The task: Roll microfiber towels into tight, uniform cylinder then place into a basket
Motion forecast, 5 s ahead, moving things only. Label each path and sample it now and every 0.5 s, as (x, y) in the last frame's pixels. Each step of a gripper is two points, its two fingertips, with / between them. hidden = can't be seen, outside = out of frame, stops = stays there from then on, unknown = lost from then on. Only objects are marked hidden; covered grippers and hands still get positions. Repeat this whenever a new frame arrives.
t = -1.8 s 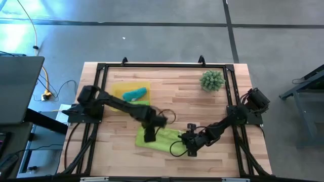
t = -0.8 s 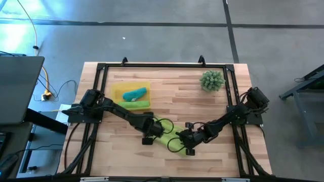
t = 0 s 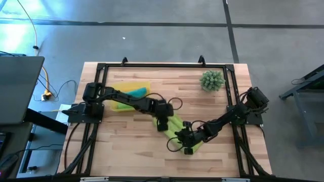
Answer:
light green microfiber towel: (178, 133) (177, 132) (176, 128) (175, 122) stops
robot's left gripper: (169, 116)/(169, 120) (166, 132)/(166, 136) (159, 120)/(159, 123) (162, 104)/(163, 107) (166, 125)/(166, 128) (165, 140)/(162, 144) (171, 140)/(167, 143) (171, 142)/(168, 146) (169, 142)/(168, 144) (167, 144)/(167, 144) (166, 145)/(166, 145)
robot's right gripper: (177, 142)/(177, 137) (185, 147)/(184, 142) (180, 147)/(180, 142) (179, 145)/(178, 140) (187, 142)/(186, 137) (190, 141)/(189, 136) (190, 141)/(189, 136) (190, 141)/(190, 136) (190, 141)/(190, 136) (189, 144)/(188, 139) (188, 146)/(186, 141)

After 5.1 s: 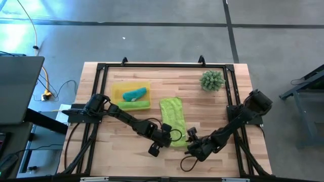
light green microfiber towel: (174, 122) (174, 122) (174, 120) (174, 119) (174, 118) (173, 119) (171, 119) (170, 118) (170, 115) stops
robot's left gripper: (166, 144)/(166, 144) (166, 144)/(166, 144) (169, 140)/(169, 140) (170, 138)/(170, 138) (170, 140)/(170, 140) (170, 142)/(170, 142) (170, 143)/(170, 143) (167, 138)/(167, 138) (162, 131)/(162, 131) stops
robot's right gripper: (188, 146)/(186, 142) (192, 140)/(190, 136) (188, 142)/(186, 137) (190, 141)/(187, 136) (188, 138)/(186, 133) (188, 137)/(186, 134) (188, 138)/(188, 138) (182, 133)/(182, 133) (181, 129)/(181, 129) (182, 131)/(181, 126) (181, 133)/(180, 129)

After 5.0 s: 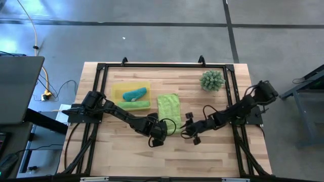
robot's left gripper: (161, 129)/(161, 129) (161, 129)/(161, 129) (160, 125)/(161, 129) (161, 132)/(161, 137) (161, 129)/(160, 134) (160, 132)/(160, 134) (159, 137)/(159, 137) (158, 134)/(158, 134) stops
robot's right gripper: (181, 133)/(180, 129) (180, 133)/(179, 129) (181, 132)/(180, 130) (180, 131)/(180, 130) (180, 132)/(180, 132) (180, 131)/(180, 131) (179, 136)/(179, 135) (178, 127)/(178, 126) (182, 129)/(180, 125) (180, 133)/(178, 128) (177, 131)/(176, 129)

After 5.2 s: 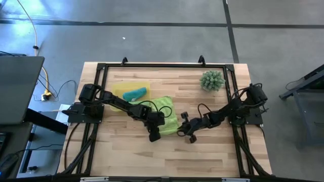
robot's left gripper: (158, 134)/(158, 134) (156, 130)/(156, 133) (162, 129)/(161, 134) (162, 123)/(162, 127) (160, 123)/(160, 127) (160, 123)/(160, 127) (160, 123)/(160, 127) (162, 124)/(162, 129) (162, 130)/(161, 135) (160, 128)/(160, 133) (160, 118)/(160, 123)
robot's right gripper: (177, 131)/(176, 130) (176, 129)/(176, 129) (177, 125)/(177, 125) (177, 125)/(177, 125) (176, 124)/(176, 120) (177, 130)/(175, 124) (175, 126)/(174, 121) (175, 125)/(175, 121) (175, 123)/(175, 123) (174, 126)/(174, 126) (175, 123)/(175, 123)

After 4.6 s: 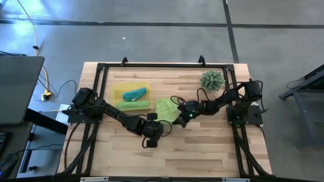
robot's left gripper: (160, 128)/(160, 133) (159, 117)/(160, 122) (157, 118)/(158, 121) (157, 120)/(157, 122) (156, 120)/(157, 122) (156, 121)/(157, 123) (158, 123)/(158, 124) (157, 125)/(157, 126) (153, 125)/(153, 127) (161, 131)/(161, 133) (162, 127)/(162, 132)

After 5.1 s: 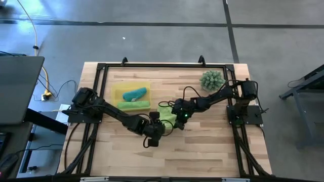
light green microfiber towel: (167, 117) (167, 118) (166, 119) (164, 120) (164, 121) (164, 121) (164, 121) (164, 121) (163, 121) (163, 121) (162, 124)
robot's left gripper: (162, 126)/(162, 132) (162, 125)/(162, 130) (161, 128)/(161, 129) (156, 133)/(156, 133) stops
robot's right gripper: (174, 128)/(174, 128) (174, 128)/(174, 128) (173, 126)/(173, 125) (174, 129)/(173, 127) (175, 126)/(173, 123) (174, 134)/(173, 130) (172, 133)/(170, 127) (172, 138)/(170, 132) (170, 132)/(169, 126) stops

